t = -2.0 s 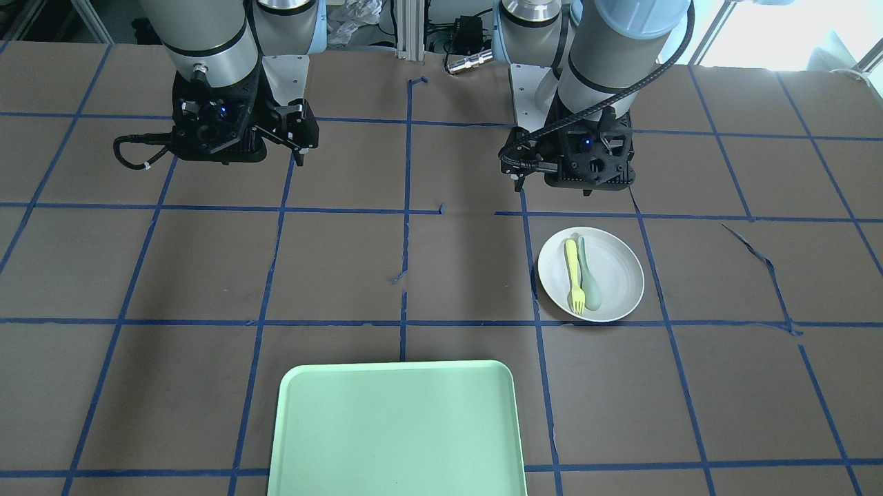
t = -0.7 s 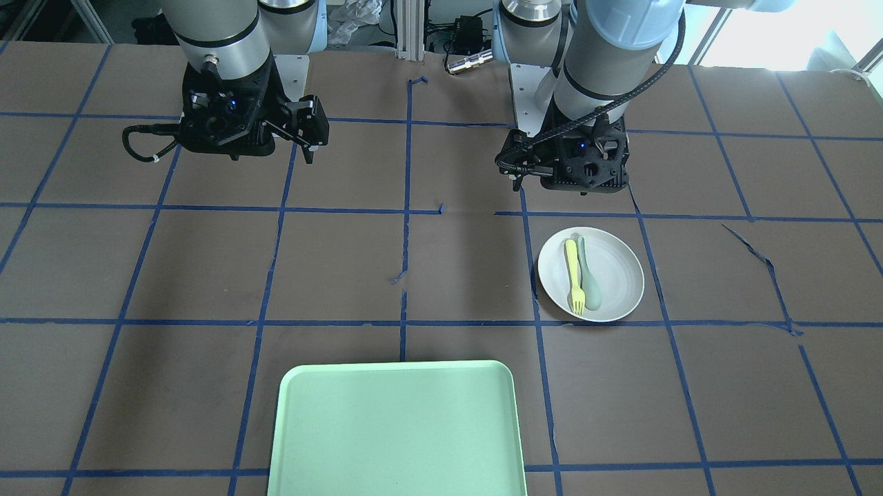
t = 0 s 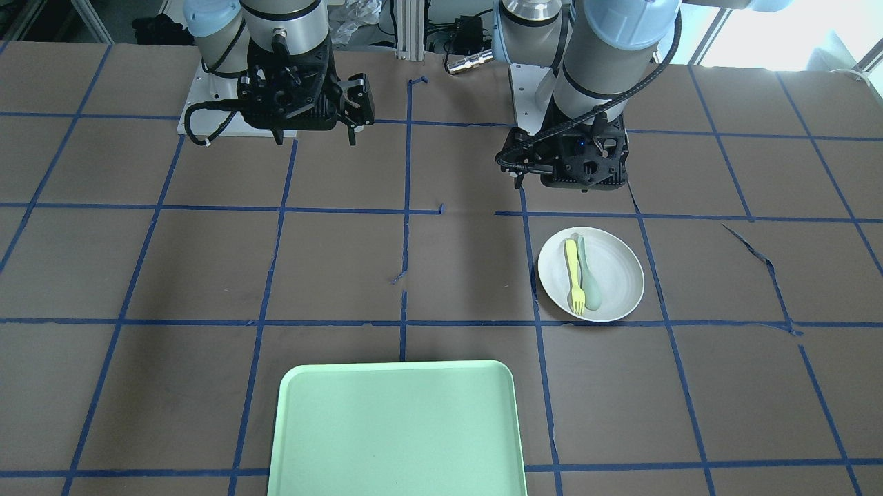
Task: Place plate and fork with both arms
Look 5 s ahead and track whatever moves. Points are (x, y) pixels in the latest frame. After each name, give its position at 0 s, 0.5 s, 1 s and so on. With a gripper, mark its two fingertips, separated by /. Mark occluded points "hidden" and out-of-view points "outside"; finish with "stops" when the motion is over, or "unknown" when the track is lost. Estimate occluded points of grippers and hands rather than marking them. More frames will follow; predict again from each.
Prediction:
robot's left gripper: (580, 188)/(519, 185) (581, 193)/(521, 190) (581, 194)/(521, 191) (588, 193)/(528, 191) (596, 194)/(536, 193) (656, 210)/(598, 214) (691, 250)/(641, 253) (681, 260)/(638, 260) (660, 266)/(623, 264) (644, 268)/(625, 267) (640, 272)/(638, 272)
robot's right gripper: (350, 142)/(284, 141) (360, 146)/(295, 144) (357, 155)/(292, 154) (356, 159)/(292, 159) (321, 169)/(255, 167) (302, 176)/(236, 172) (303, 177)/(237, 174) stops

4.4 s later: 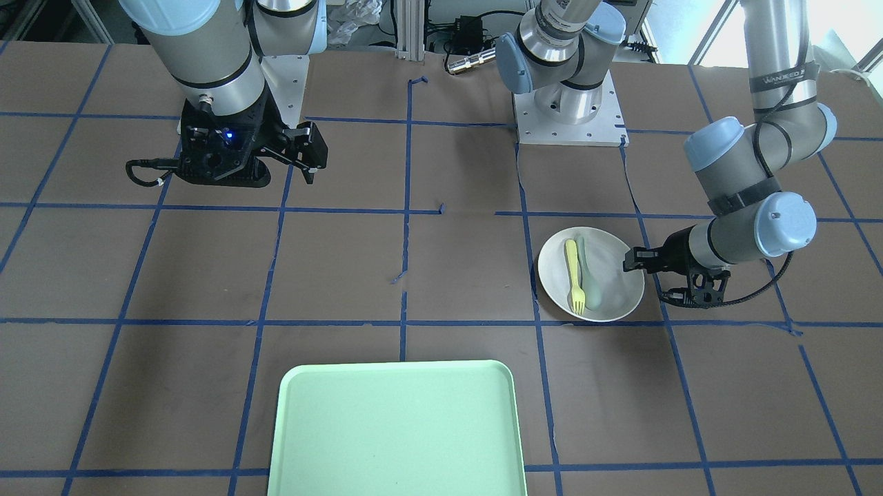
white round plate: (590, 274) (592, 286) (595, 298) (576, 324) (500, 386) (447, 421) (416, 434) (411, 433) (407, 432) stops
yellow plastic fork: (574, 276) (575, 289) (577, 302) (558, 328) (483, 390) (431, 425) (401, 439) (399, 438) stops
pale green spoon: (588, 276) (590, 287) (592, 299) (574, 323) (501, 383) (449, 418) (419, 432) (416, 430) stops
robot's left gripper: (650, 267)/(622, 266) (637, 270)/(635, 270) (650, 281)/(648, 281) (632, 302)/(630, 302) (558, 360)/(556, 360) (494, 413)/(492, 413) (471, 416)/(469, 416) (467, 413)/(453, 413) (543, 397)/(492, 398) (623, 321)/(564, 320) (624, 301)/(567, 300)
robot's right gripper: (309, 179)/(245, 176) (308, 180)/(244, 176) (308, 179)/(243, 176) (308, 179)/(244, 176) (310, 177)/(245, 175) (312, 177)/(248, 174) (314, 177)/(251, 174) (314, 178)/(251, 175) (319, 223)/(255, 222) (343, 318)/(289, 318) (384, 371)/(346, 374)

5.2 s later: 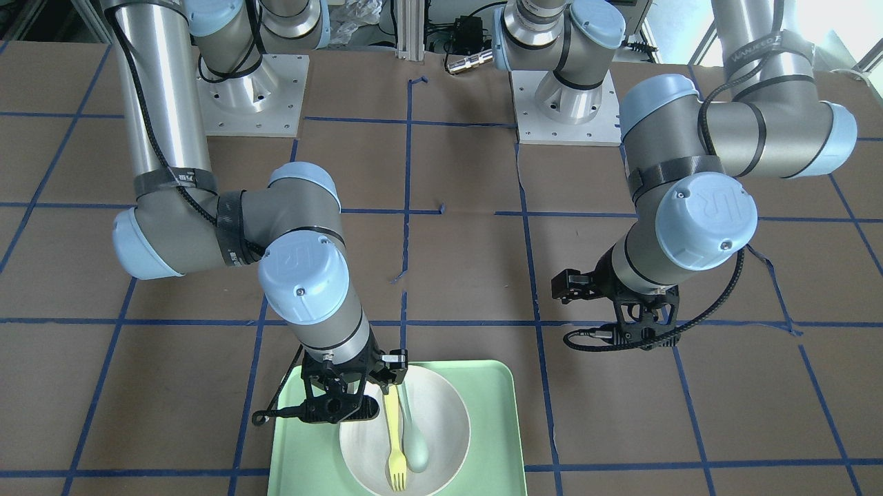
yellow plastic fork: (395, 435) (395, 435) (395, 435) (394, 436) (392, 436) (390, 437) (389, 439) (360, 439) (331, 438) (301, 437) (304, 436)
robot's left gripper: (623, 298)/(566, 298) (621, 296)/(564, 295) (615, 305)/(560, 305) (616, 311)/(561, 311) (619, 312)/(564, 312) (623, 312)/(568, 312) (625, 311)/(569, 311) (631, 310)/(575, 310) stops
robot's right gripper: (387, 386)/(351, 389) (388, 400)/(363, 402) (397, 399)/(371, 401) (399, 400)/(375, 403) (401, 400)/(378, 402) (401, 400)/(379, 402) (391, 401)/(384, 402) (392, 400)/(384, 400) (343, 410)/(335, 409) (312, 397)/(304, 397) (319, 398)/(290, 394)

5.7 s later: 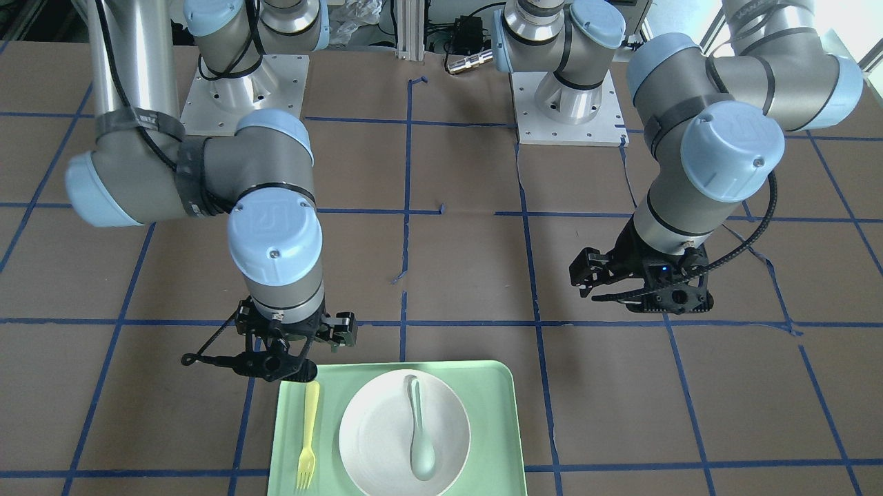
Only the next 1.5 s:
robot's left gripper: (643, 290)/(584, 291) (635, 248)/(575, 252) (604, 224)/(542, 228) (601, 216)/(538, 215)
robot's right gripper: (333, 347)/(272, 339) (306, 247)/(240, 241) (286, 197)/(216, 189) (281, 199)/(213, 191)

